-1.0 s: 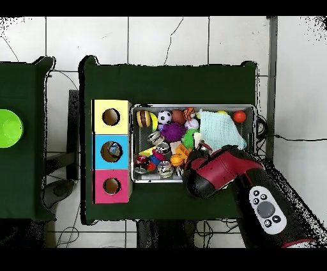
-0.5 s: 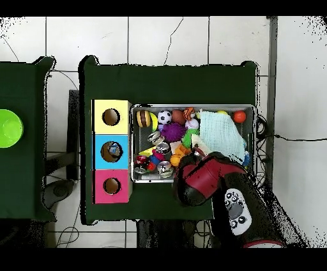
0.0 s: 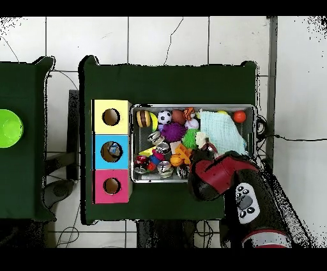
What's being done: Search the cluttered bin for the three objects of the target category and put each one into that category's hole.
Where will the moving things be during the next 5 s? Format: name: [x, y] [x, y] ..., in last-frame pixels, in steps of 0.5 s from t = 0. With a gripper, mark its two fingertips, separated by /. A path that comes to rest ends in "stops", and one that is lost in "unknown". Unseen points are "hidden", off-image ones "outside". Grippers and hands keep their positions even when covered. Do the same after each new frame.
light blue cloth: [221, 135] [224, 135] [225, 135] [227, 138] [221, 148] [204, 161] [176, 167] [176, 167] [173, 179] stops
cream cloth: [205, 154] [208, 154] [207, 153] [207, 154] [202, 167] [177, 176] [147, 179] [149, 180] [149, 199] [156, 204] [156, 204]
gripper: [203, 145]/[210, 139] [213, 141]/[219, 136] [218, 133]/[218, 133] [219, 145]/[219, 145] [210, 165]/[210, 165] [180, 176]/[180, 176] [160, 178]/[160, 178] [160, 177]/[164, 176] [163, 179]/[174, 177] [200, 175]/[211, 174] [215, 168]/[225, 167]

